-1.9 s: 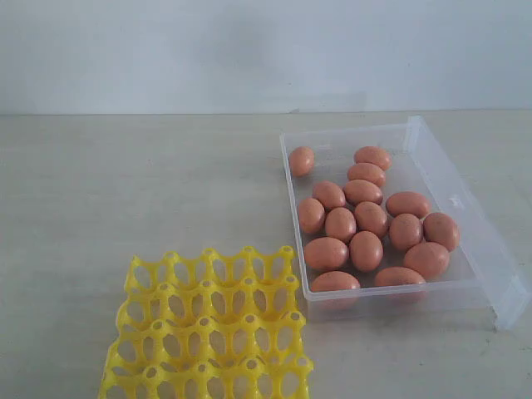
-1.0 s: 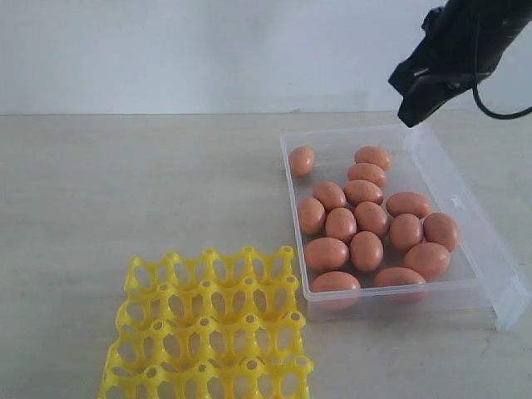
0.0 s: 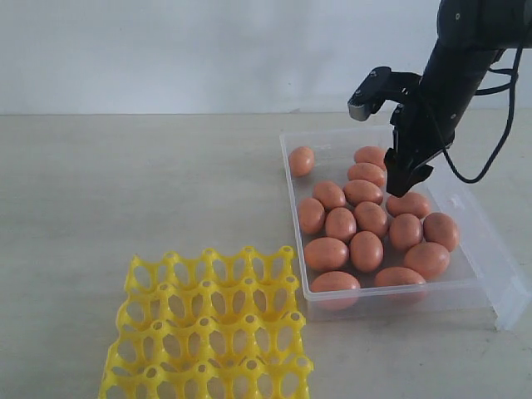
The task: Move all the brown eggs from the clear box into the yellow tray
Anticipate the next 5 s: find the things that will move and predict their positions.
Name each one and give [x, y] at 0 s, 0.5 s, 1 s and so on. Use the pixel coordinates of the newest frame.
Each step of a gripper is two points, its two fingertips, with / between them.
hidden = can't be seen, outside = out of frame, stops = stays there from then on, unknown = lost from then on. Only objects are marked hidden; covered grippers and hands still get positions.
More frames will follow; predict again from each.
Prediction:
brown egg: [407, 205] [408, 209] [409, 210] [408, 207] [385, 161] [308, 43] [277, 68] [324, 13] hidden hidden [191, 73]
robot's right gripper: [393, 191]/[408, 165] [400, 212]/[413, 185] [400, 222]/[413, 195] [401, 228]/[411, 209] [374, 179]/[389, 161] outside outside [317, 33]/[337, 5] outside outside [177, 36]/[200, 29]

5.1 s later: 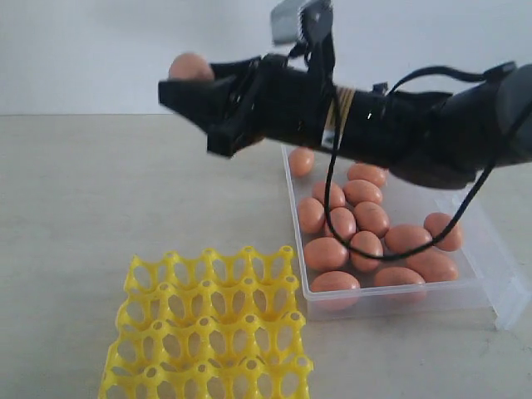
brown egg: [191, 73] [155, 184] [121, 239] [116, 249] [120, 256] [130, 261] [130, 252] [135, 262] [139, 264] [137, 259] [141, 253]
robot's right gripper: [162, 91]/[185, 76] [129, 198]/[154, 181] [96, 255]/[122, 234] [99, 268]/[123, 244] [76, 236]/[102, 208] [112, 284]/[135, 256] [113, 273]/[136, 248] [121, 286]/[143, 259] [124, 287]/[145, 259] [125, 294]/[153, 253] [138, 278]/[160, 248]

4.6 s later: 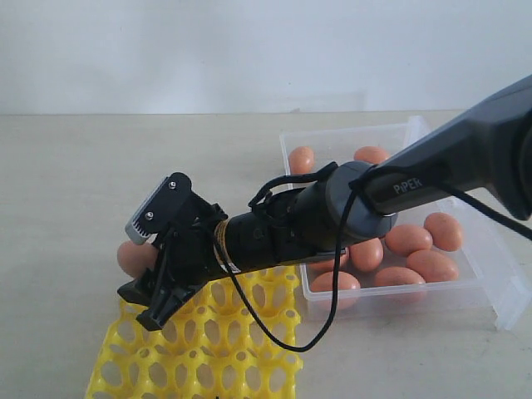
brown egg: [137, 259] [142, 252] [147, 245] [150, 241] stops
brown egg: hidden hidden hidden [371, 219] [371, 219] [371, 219] [371, 219] [371, 219] [367, 218] [359, 180] [314, 81]
yellow egg tray: [201, 323] [199, 319] [197, 315] stops
brown egg: [408, 239] [408, 239] [408, 239] [408, 239] [408, 239] [408, 239] [408, 239] [408, 239] [399, 245] [384, 245] [376, 243]
brown egg: [443, 231] [443, 231] [443, 231] [443, 231] [443, 231] [443, 231] [444, 232] [445, 232] [437, 233] [414, 235] [411, 236]
brown egg: [366, 251] [366, 251] [366, 251] [366, 251] [366, 251] [366, 251] [366, 251] [366, 251] [363, 259] [355, 266] [355, 266]
brown egg: hidden hidden hidden [340, 225] [340, 225] [340, 225] [340, 225] [340, 225] [334, 221] [324, 222] [327, 222]
brown egg: hidden hidden hidden [311, 215] [311, 215] [311, 215] [311, 215] [311, 215] [309, 208] [307, 200] [307, 200]
robot's right gripper: [125, 294]/[153, 253] [147, 267]/[163, 244] [157, 259]/[166, 246] [147, 161]/[150, 158] [322, 78]/[322, 78] [339, 164]/[349, 162] [344, 185]/[380, 176] [353, 221]/[389, 213] [355, 229]/[379, 223] [349, 195]/[372, 187] outside

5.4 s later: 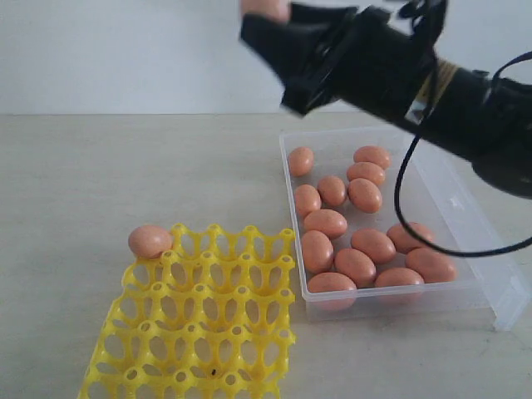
brown egg: [265, 8] [179, 180] [185, 195] [186, 204] [186, 213] [183, 226] [185, 233] [185, 233] [180, 237] [173, 221] [179, 234]
robot's right gripper: [241, 33]/[266, 20] [167, 201]/[191, 178] [174, 213]/[197, 196] [173, 220]/[195, 202] [176, 234]/[198, 216] [173, 245]/[193, 224] [177, 250]/[198, 229] [177, 251]/[198, 229] [178, 248]/[196, 229] [171, 229]/[191, 214] [180, 242]/[198, 228]

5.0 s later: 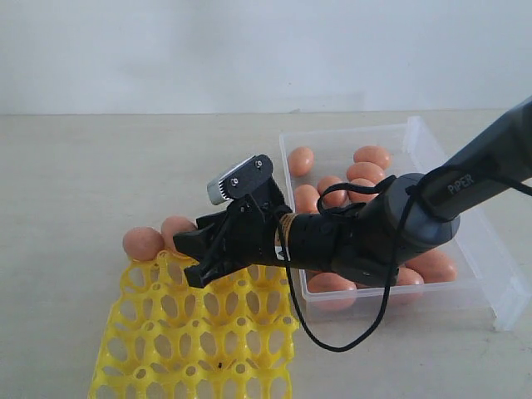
brown egg: [364, 195] [364, 195] [364, 195] [364, 195] [364, 195] hidden hidden hidden [274, 144] [244, 158] [214, 191]
brown egg: [366, 175] [366, 175] [366, 175] hidden hidden [364, 175] [364, 177] [362, 187] [357, 203] hidden [357, 197]
brown egg: [372, 158] [372, 158] hidden hidden [372, 158] [372, 158] [372, 158] hidden hidden [359, 175] [359, 175]
robot's right gripper: [180, 242]/[198, 228] [171, 236]/[191, 220] [281, 147]/[281, 147] [358, 189]/[390, 173] [337, 196]/[370, 179] [336, 211]/[367, 194] [338, 209]/[365, 195] [335, 143]/[367, 130] [246, 160]/[273, 130] [217, 171]/[247, 147] [191, 207]/[217, 180]

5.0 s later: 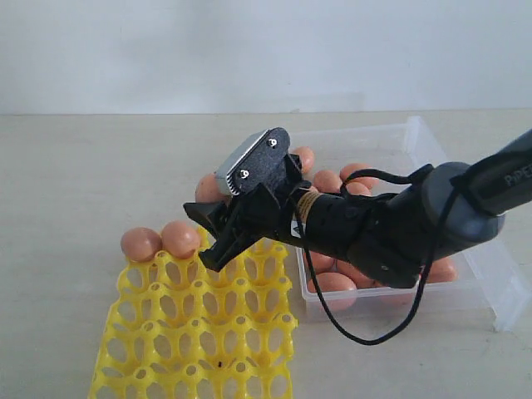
brown egg: [141, 244] [141, 244] [140, 245] [140, 245] [134, 251] [130, 255] [130, 255] [130, 255] [130, 255] [135, 255] [131, 258]
brown egg: [180, 239] [180, 239] [179, 240] [179, 240] [173, 248] [170, 252] [170, 252] [170, 252] [170, 252] [175, 252] [171, 255]
brown egg: [214, 191] [218, 218] [223, 224] [223, 224] [218, 230] [214, 235] [209, 208] [199, 237] [200, 236] [218, 247] [212, 256]
yellow egg tray: [198, 311] [198, 311] [196, 313] [196, 313] [188, 317] [185, 319] [183, 320] [183, 320] [183, 320] [185, 320] [180, 322]
robot's right gripper: [191, 207]/[217, 180] [197, 233]/[220, 207] [202, 239]/[225, 213] [202, 239]/[225, 213] [196, 247]/[220, 221] [193, 254]/[222, 221] [196, 228]/[218, 204] [187, 259]/[207, 233] [187, 257]/[208, 232] [202, 266]/[229, 233] [192, 246]/[213, 222]

